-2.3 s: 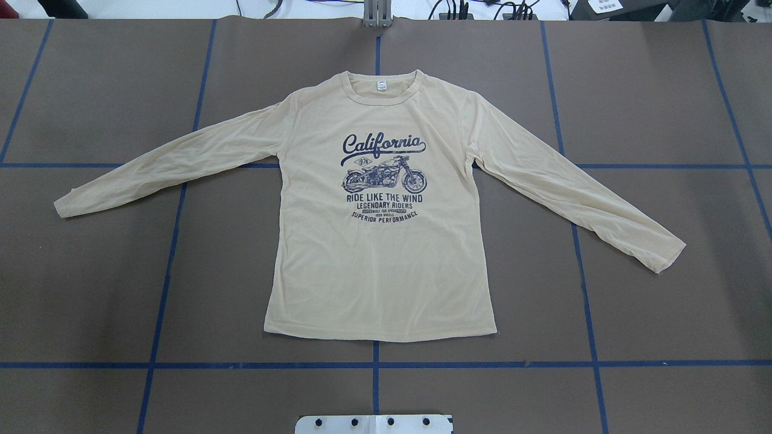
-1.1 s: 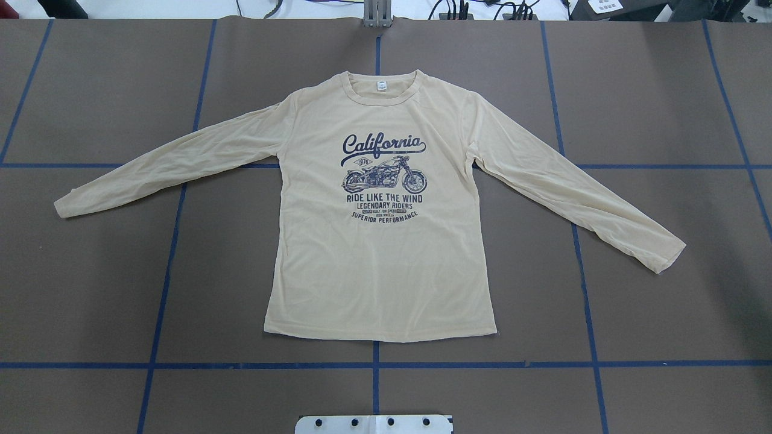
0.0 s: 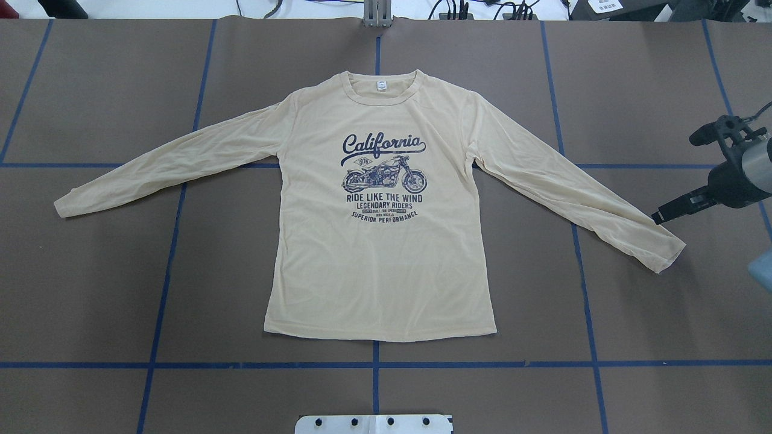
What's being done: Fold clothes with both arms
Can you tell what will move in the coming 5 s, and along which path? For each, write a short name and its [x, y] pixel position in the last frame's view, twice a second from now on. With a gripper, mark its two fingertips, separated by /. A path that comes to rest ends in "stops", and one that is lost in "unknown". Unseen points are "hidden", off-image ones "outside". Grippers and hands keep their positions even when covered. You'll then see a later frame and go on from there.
cream long-sleeve shirt: [378, 201] [378, 201] [378, 201] [378, 201] [378, 201] [377, 201] [372, 201] [365, 200] [358, 199] [353, 199] [351, 199]
robot's right gripper: [657, 219]/[693, 207] [659, 239]/[695, 226] [661, 249]/[696, 236] [658, 255]/[689, 244] [662, 256]/[682, 248] [663, 249]/[666, 248] [641, 233]/[643, 233] [563, 174]/[565, 174] [485, 110]/[487, 110] [391, 62]/[393, 63] [341, 93]/[343, 93]

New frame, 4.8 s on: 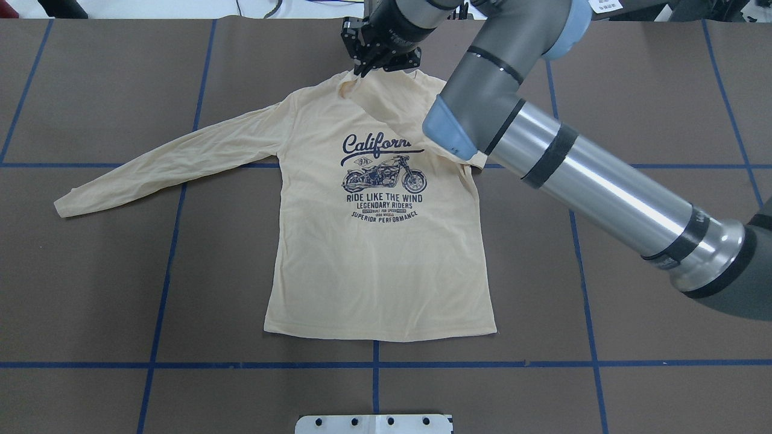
robot's left gripper: outside outside outside outside outside outside outside/[30, 145] [28, 181]/[72, 180] [32, 192]/[74, 191] [55, 200]/[90, 201] [58, 203]/[93, 204]
robot's right gripper: [353, 78]/[355, 78] [335, 103]/[337, 103] [319, 116]/[321, 116] [296, 97]/[307, 99] [280, 75]/[327, 93] [333, 91]/[380, 109] [404, 106]/[454, 117] [476, 128]/[530, 126] [491, 132]/[546, 128] stops

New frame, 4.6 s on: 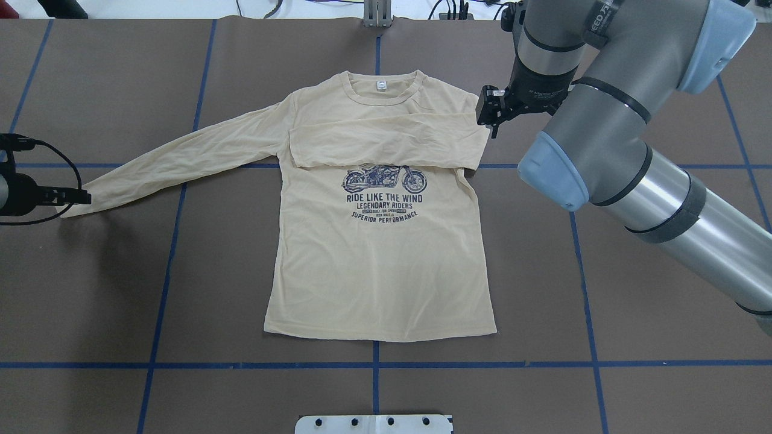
cream long-sleeve shirt: [351, 201] [351, 201] [352, 201] [352, 201] [353, 201] [358, 201] [363, 200] [370, 199] [376, 202] stops
robot's left gripper: [57, 202]/[93, 202] [57, 204]/[92, 205] [57, 204]/[91, 206] [72, 204]/[84, 204] [84, 202]/[86, 202] [108, 166]/[110, 166] [136, 99]/[137, 99] [200, 38]/[202, 37] [324, 17]/[325, 16] [378, 61]/[380, 59] [409, 99]/[410, 98]
robot's right gripper: [495, 135]/[550, 131] [494, 134]/[548, 130] [492, 133]/[547, 130] [494, 133]/[549, 129] [497, 134]/[552, 130] [521, 150]/[576, 146] [556, 164]/[612, 156] [574, 168]/[629, 159] stops

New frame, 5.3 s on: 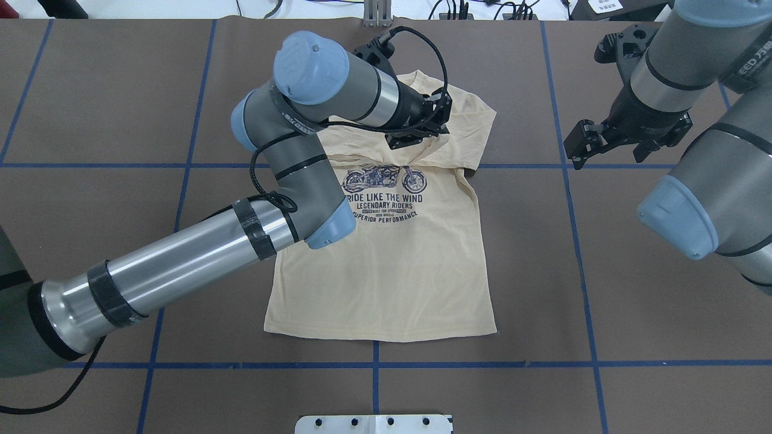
robot's left gripper: [444, 134]/[445, 133] [453, 153]/[465, 146] [435, 155]/[473, 131] [380, 168]/[415, 144] [321, 175]/[360, 153] [277, 161]/[320, 140] [264, 158]/[310, 137] stops
robot's right gripper: [577, 166]/[633, 159] [576, 167]/[632, 160] [571, 169]/[627, 162] [537, 182]/[589, 179] [499, 232]/[549, 231] [480, 289]/[528, 287] [472, 317]/[519, 313] [462, 330]/[506, 328] [462, 335]/[503, 333] stops

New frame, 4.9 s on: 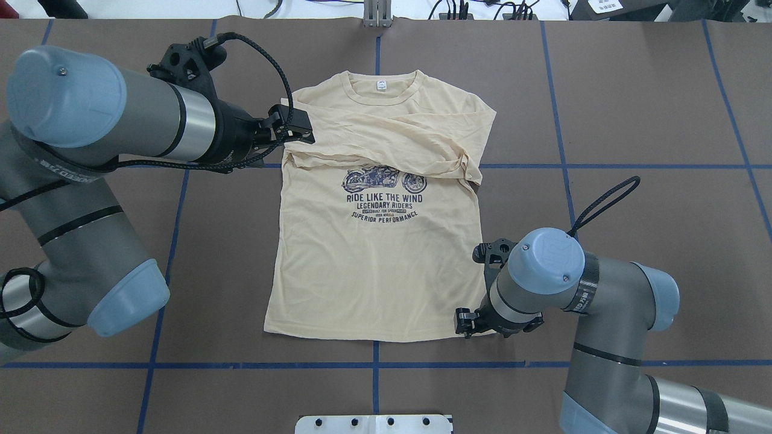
robot's left gripper: [265, 159]/[310, 137] [265, 159]/[311, 137] [266, 159]/[312, 137] [266, 159]/[312, 138] [269, 177]/[315, 156] [264, 276]/[309, 263] [247, 316]/[292, 306] [250, 321]/[287, 313] [252, 324]/[288, 317] stops
robot's right gripper: [466, 334]/[504, 333] [476, 335]/[497, 335] [480, 332]/[496, 332] [487, 330]/[488, 330] [483, 326]/[484, 327] [480, 316]/[481, 316] [480, 306]/[481, 306] [479, 302]/[480, 302] stops

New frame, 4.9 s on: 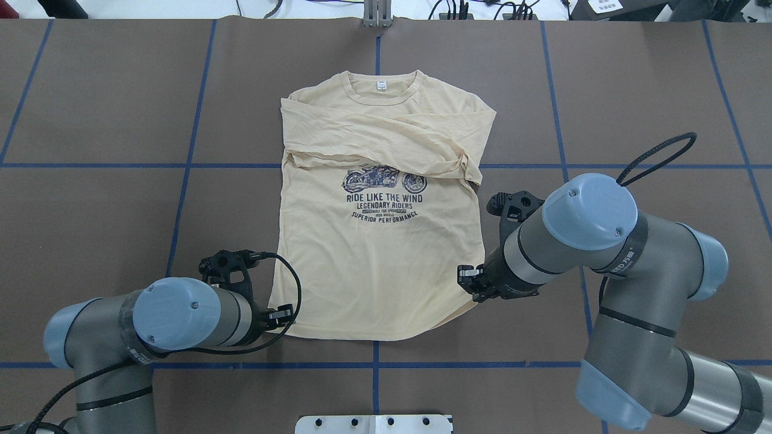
robot's left gripper: [256, 326]/[286, 321] [259, 327]/[284, 322] [261, 326]/[283, 322] [262, 326]/[283, 322] [261, 326]/[282, 322] [268, 326]/[278, 324] [273, 326]/[273, 326] [263, 328]/[276, 326] [244, 332]/[289, 324] [247, 338]/[287, 330] [265, 337]/[277, 335]

